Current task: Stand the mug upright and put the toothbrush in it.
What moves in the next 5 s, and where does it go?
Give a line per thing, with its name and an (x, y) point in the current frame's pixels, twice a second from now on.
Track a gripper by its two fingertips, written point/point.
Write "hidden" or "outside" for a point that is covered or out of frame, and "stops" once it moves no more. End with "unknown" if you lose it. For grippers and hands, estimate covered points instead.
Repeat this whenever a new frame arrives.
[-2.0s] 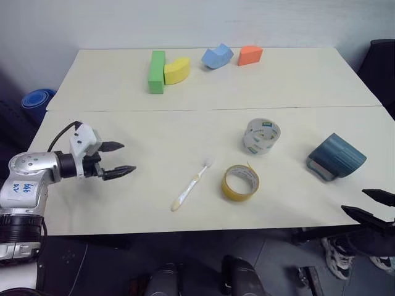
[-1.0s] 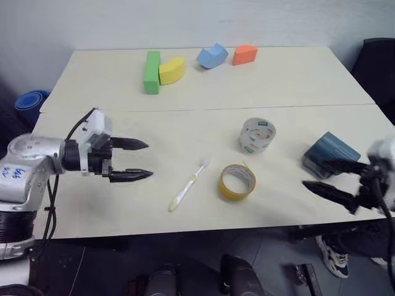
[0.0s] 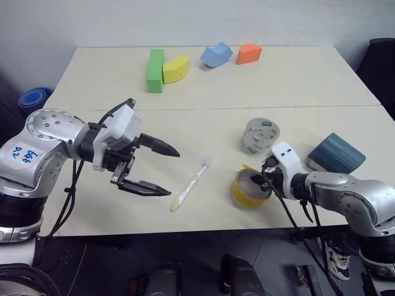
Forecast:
yellow tape roll: (251, 188) (372, 148) (394, 183) (384, 185) hidden (388, 186) (389, 187) (392, 193) (388, 188) (388, 188) (394, 199)
clear tape roll: (262, 136) (265, 137) (257, 134) (254, 133) (262, 135) (254, 133) (281, 127) (377, 97) (375, 131) (374, 138) hidden
dark teal mug: (336, 157) (339, 159) (331, 154) (328, 151) (336, 157) (328, 152) (330, 153) (338, 155) (333, 152) (333, 153) (341, 157)
left gripper: (180, 156)/(172, 194) (185, 151)/(178, 186) (188, 150)/(181, 185) (188, 146)/(183, 182) (180, 128)/(178, 163) (181, 127)/(180, 163) (183, 126)/(182, 162) (191, 122)/(191, 158) (196, 117)/(196, 154) (199, 117)/(198, 155) (200, 119)/(199, 157)
right gripper: (260, 179)/(251, 178) (386, 148)/(378, 143) outside outside (269, 120)/(263, 123) (262, 128)/(255, 127) (292, 121)/(286, 119) (394, 100)/(389, 96) (394, 132)/(390, 129) (371, 124)/(359, 129) (338, 157)/(327, 167)

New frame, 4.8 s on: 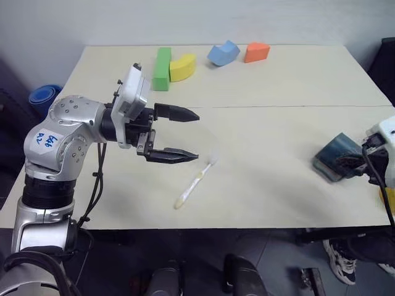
yellow tape roll: (394, 199) (394, 199) (394, 199) (394, 198) hidden (391, 194) (387, 191) (391, 195) (394, 203) hidden hidden
clear tape roll: hidden (384, 141) (384, 141) (384, 141) (376, 138) (376, 140) (373, 139) (377, 142) (383, 148) (389, 150) (388, 150)
dark teal mug: (341, 157) (340, 157) (341, 155) (341, 154) (310, 139) (254, 140) (246, 149) (253, 150) (260, 151) (263, 152) (263, 152)
white and yellow toothbrush: (195, 182) (195, 182) (195, 182) (195, 182) (191, 183) (191, 183) (189, 183) (193, 182) (198, 181) (198, 174) (195, 151)
left gripper: (200, 118)/(199, 157) (201, 120)/(199, 158) (201, 120)/(199, 159) (200, 119)/(198, 158) (194, 117)/(194, 155) (175, 114)/(180, 148) (180, 119)/(182, 154) (182, 145)/(188, 172) (190, 165)/(202, 183) (201, 166)/(206, 174) (202, 144)/(204, 148)
right gripper: (343, 155)/(335, 161) (330, 162)/(315, 176) (332, 160)/(318, 174) (330, 157)/(319, 170) (299, 145)/(288, 152) (243, 147)/(231, 147) (226, 156)/(217, 159) (248, 168)/(236, 188) (269, 173)/(258, 210) (275, 172)/(264, 210) (290, 167)/(276, 203)

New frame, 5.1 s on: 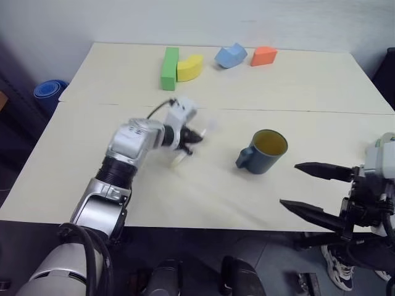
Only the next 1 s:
clear tape roll: (388, 150) (394, 153) (394, 153)
white and yellow toothbrush: (194, 144) (280, 59) (289, 115)
left gripper: (201, 137)/(202, 140) (291, 49)/(289, 54) (297, 104)/(302, 110)
right gripper: (294, 166)/(279, 200) (328, 142)/(307, 168) (337, 143)/(314, 167)

